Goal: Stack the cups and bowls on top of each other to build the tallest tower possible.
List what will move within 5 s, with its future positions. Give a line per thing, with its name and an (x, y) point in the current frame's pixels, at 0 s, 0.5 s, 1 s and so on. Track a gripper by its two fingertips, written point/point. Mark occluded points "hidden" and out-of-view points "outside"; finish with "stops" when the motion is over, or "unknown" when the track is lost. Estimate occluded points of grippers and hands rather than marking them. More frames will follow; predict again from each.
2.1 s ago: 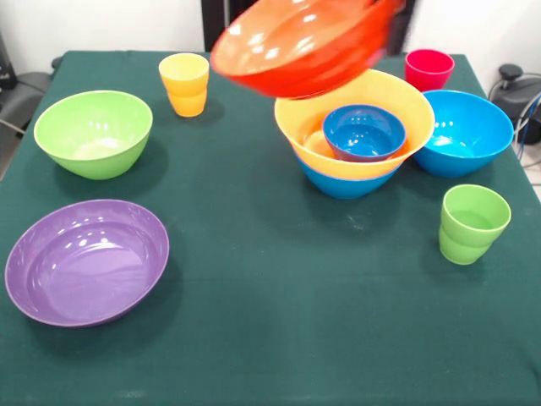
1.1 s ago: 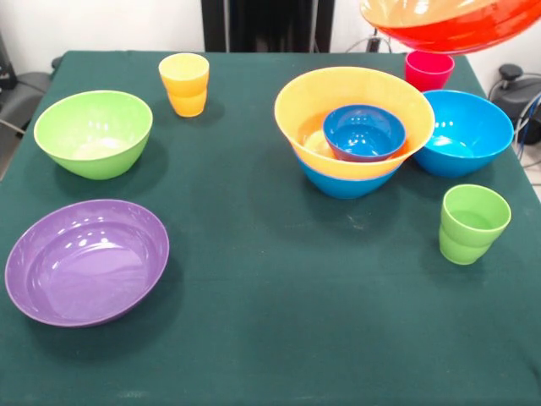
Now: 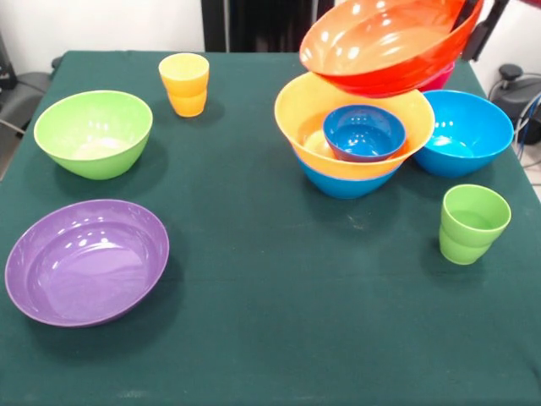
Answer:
orange shallow bowl: (391, 41) (368, 53) (353, 70) (346, 79) (351, 82) (366, 81) (370, 82) (366, 91) (364, 98) (370, 99) (376, 92)
red robot gripper: (451, 37)/(467, 59) (423, 54)/(437, 79) (407, 70)/(420, 96) (397, 79)/(411, 106) (402, 83)/(415, 108) (416, 84)/(431, 106) (420, 86)/(434, 107) (415, 94)/(429, 115) (412, 103)/(425, 123) (413, 107)/(427, 124) (418, 103)/(433, 118)

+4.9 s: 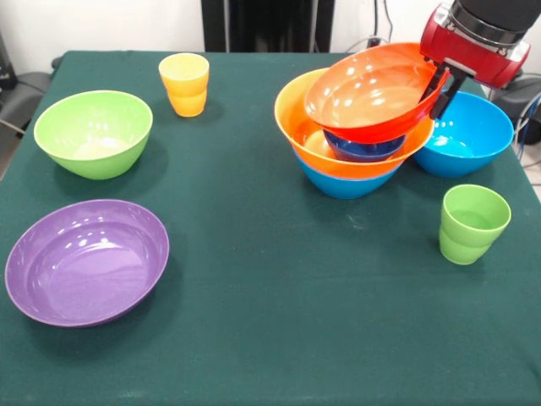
orange shallow bowl: (377, 93) (374, 89) (366, 93) (360, 96) (360, 100) (368, 107) (368, 107) (368, 107) (377, 108) stops
red robot gripper: (419, 103)/(434, 118) (414, 101)/(429, 114) (408, 103)/(421, 118) (403, 104)/(415, 122) (397, 109)/(418, 125) (386, 109)/(428, 130) (386, 110)/(428, 131) (390, 104)/(431, 125) (404, 69)/(448, 92) (426, 35)/(476, 58) (432, 25)/(484, 48)

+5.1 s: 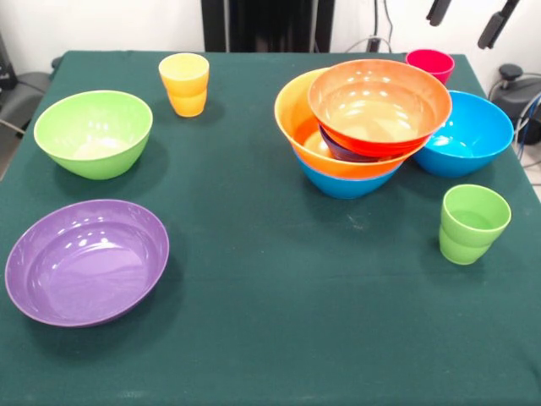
red robot gripper: (433, 25)/(484, 47) (427, 28)/(486, 53) (435, 17)/(501, 43) (440, 7)/(507, 33) (406, 3)/(473, 31) (352, 0)/(419, 19) (330, 3)/(395, 31) (330, 36)/(396, 63) (315, 66)/(374, 91) (301, 72)/(354, 98) (300, 61)/(353, 85)

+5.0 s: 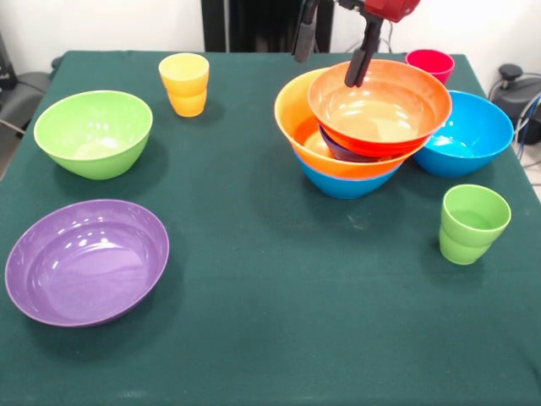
red robot gripper: (300, 61)/(353, 85) (307, 58)/(361, 82) (314, 63)/(369, 85) (316, 71)/(370, 95) (316, 80)/(370, 103) (315, 85)/(369, 107) (311, 90)/(362, 112) (308, 97)/(359, 118) (308, 100)/(358, 122) (306, 106)/(355, 127) (292, 110)/(341, 130)

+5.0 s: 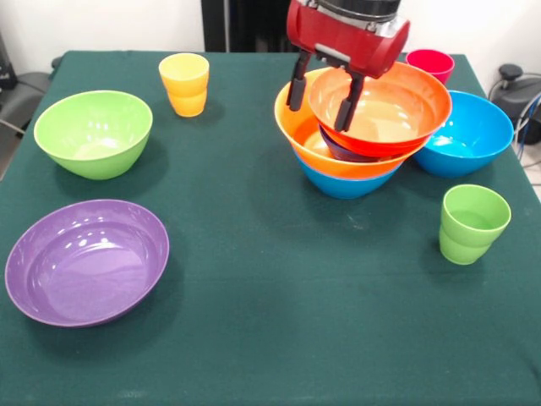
red robot gripper: (292, 110)/(341, 130) (280, 112)/(325, 133) (277, 109)/(321, 129) (292, 98)/(335, 117) (298, 81)/(341, 99) (301, 69)/(343, 86) (303, 67)/(343, 84) (302, 71)/(340, 86) (300, 72)/(338, 88) (299, 78)/(337, 94) (298, 90)/(335, 104)

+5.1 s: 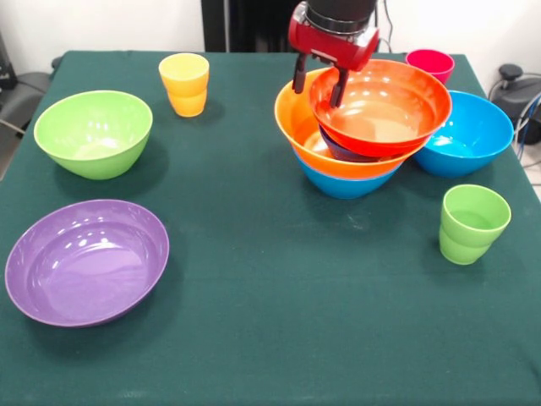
orange shallow bowl: (380, 108) (375, 107) (375, 107) (374, 106) (370, 103) (362, 99) (359, 98) stops
large yellow bowl: (354, 124) (354, 124) (354, 124) (353, 123) (350, 121) (345, 119) stops
blue bowl: (347, 154) (347, 154) (347, 154) (347, 154) (344, 152) (340, 149) stops
blue cup: (358, 139) (358, 139) (358, 139) (358, 138) (354, 136) (350, 133) stops
red robot gripper: (298, 92)/(335, 107) (297, 97)/(333, 112) (296, 96)/(333, 111) (293, 94)/(330, 108) (285, 91)/(323, 106) (276, 89)/(313, 105) (275, 89)/(311, 104) (274, 88)/(310, 103) (267, 85)/(305, 99) (259, 78)/(296, 93) (259, 77)/(296, 92)

